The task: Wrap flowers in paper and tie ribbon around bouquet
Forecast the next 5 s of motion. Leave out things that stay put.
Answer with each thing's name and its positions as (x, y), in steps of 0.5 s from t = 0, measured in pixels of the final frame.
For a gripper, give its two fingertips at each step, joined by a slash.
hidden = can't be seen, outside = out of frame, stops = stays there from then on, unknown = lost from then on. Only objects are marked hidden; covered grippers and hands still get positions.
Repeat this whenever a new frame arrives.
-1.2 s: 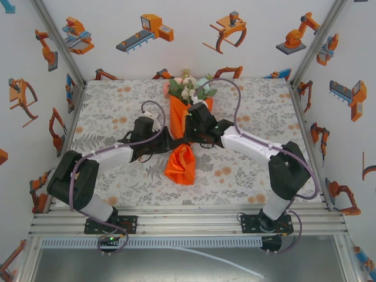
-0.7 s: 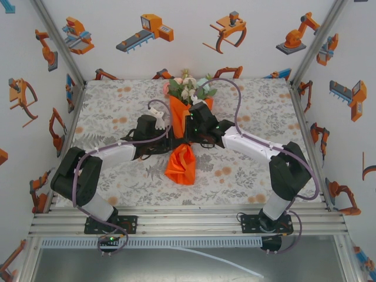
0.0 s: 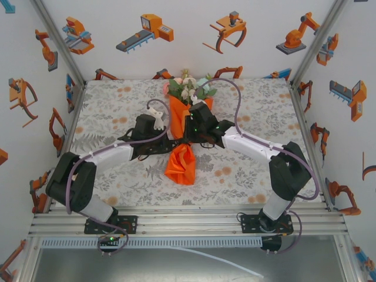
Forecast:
black printed ribbon: (175, 144) (169, 145) (167, 146) (164, 147) (165, 147) (166, 147) (166, 147) (165, 148) (164, 149) (161, 150) (159, 150)
robot's left gripper: (170, 136)/(171, 136) (149, 142)/(150, 142) (133, 151)/(136, 150) (121, 145)/(128, 140) (128, 141)/(136, 133) (137, 136)/(141, 133) (141, 137)/(142, 137) (128, 136)/(128, 136) (129, 142)/(129, 142) (120, 143)/(123, 140) (89, 132)/(109, 121)
robot's right gripper: (185, 128)/(191, 127) (185, 129)/(191, 128) (192, 127)/(201, 127) (199, 125)/(208, 126) (195, 129)/(202, 132) (198, 132)/(198, 132) (199, 131)/(199, 131) (215, 129)/(215, 129) (228, 132)/(228, 132) (244, 135)/(244, 135) (259, 118)/(277, 126)

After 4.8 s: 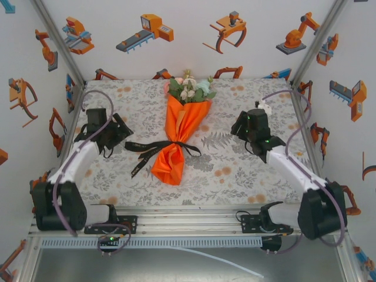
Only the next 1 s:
robot's left gripper: (113, 134)/(124, 126) (83, 149)/(104, 140) (98, 138)/(118, 133)
robot's right gripper: (239, 120)/(249, 124) (271, 131)/(291, 141) (261, 133)/(281, 139)

